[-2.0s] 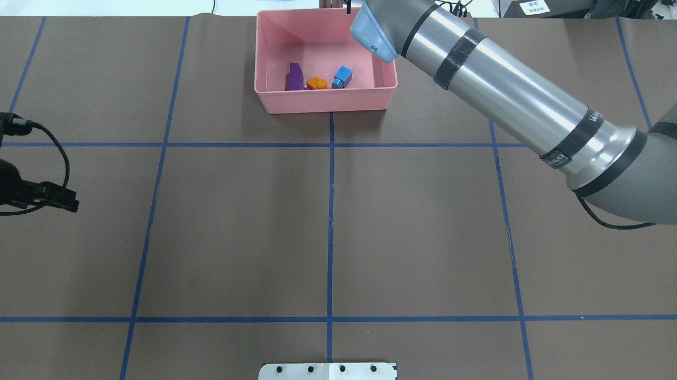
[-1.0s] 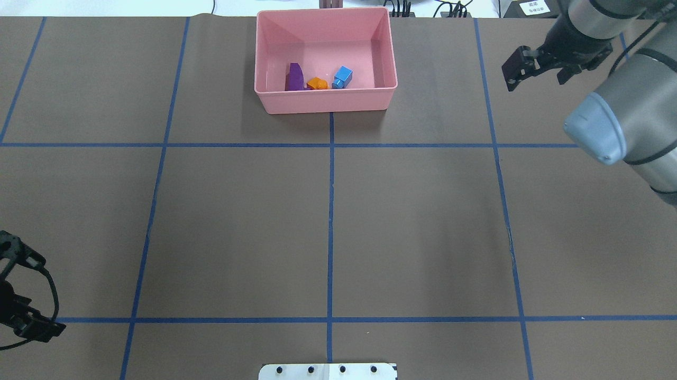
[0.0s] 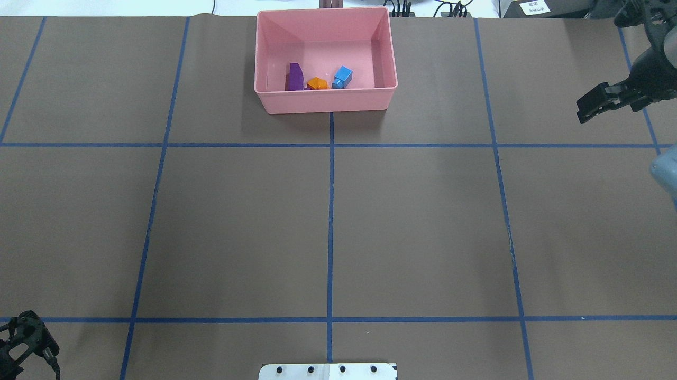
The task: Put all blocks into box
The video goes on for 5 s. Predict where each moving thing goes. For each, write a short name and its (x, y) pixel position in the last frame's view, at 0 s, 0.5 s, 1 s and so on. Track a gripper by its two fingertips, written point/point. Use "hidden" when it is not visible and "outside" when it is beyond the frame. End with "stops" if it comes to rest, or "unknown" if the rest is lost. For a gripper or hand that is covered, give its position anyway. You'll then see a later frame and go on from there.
long blue block: hidden hidden hidden hidden hidden hidden (126, 259) (191, 162) (253, 69) (271, 49) (282, 52)
robot's left gripper: (23, 378)/outside outside outside outside outside (83, 349)/(95, 356) (115, 255)/(128, 256) (178, 145)/(192, 141) (242, 62)/(255, 56) (262, 32)/(274, 27) (273, 39)/(286, 33)
robot's right gripper: (586, 120)/(636, 109) (593, 126)/(643, 115) (595, 129)/(645, 118) (595, 129)/(645, 119) (595, 129)/(644, 118) (597, 130)/(647, 118) (621, 138)/(670, 125) (659, 152)/outside outside outside outside

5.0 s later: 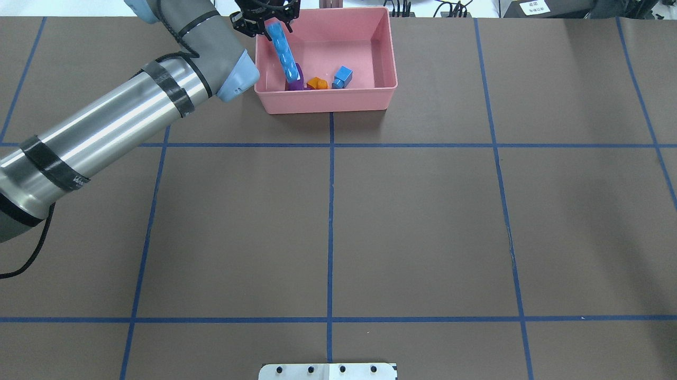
long blue block: (284, 53) (282, 60) (280, 67) stops
robot's left gripper: (273, 40)/(290, 34) (251, 53)/(292, 44) (126, 78)/(164, 81) outside/(17, 113) outside outside stops

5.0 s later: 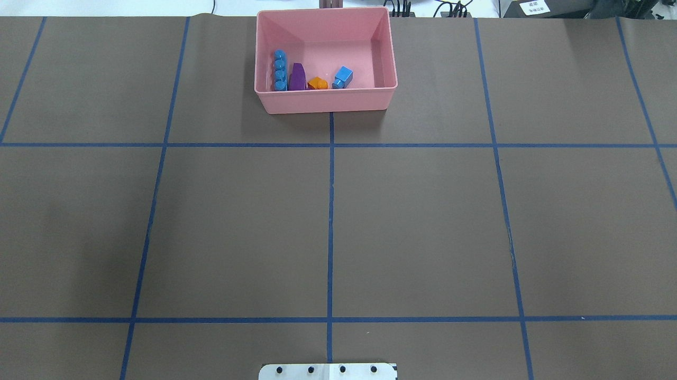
green block: hidden hidden hidden hidden hidden hidden (630, 98) (562, 78) (468, 51) (400, 31) hidden
robot's right gripper: outside outside outside outside outside outside (648, 93)/(660, 93) (551, 35)/(565, 34) (454, 11)/(468, 10) (375, 12)/(389, 12) (343, 24)/(358, 25)

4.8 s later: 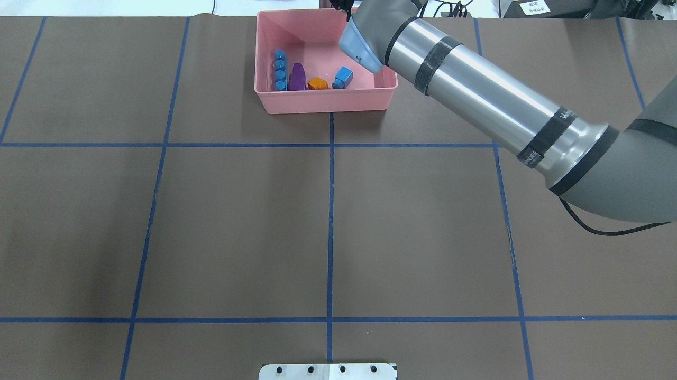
robot's right gripper: (351, 19)/(364, 19) (334, 21)/(367, 23) (355, 4)/(397, 3) (461, 21)/(502, 13) (592, 72)/(632, 64) outside outside outside outside outside outside

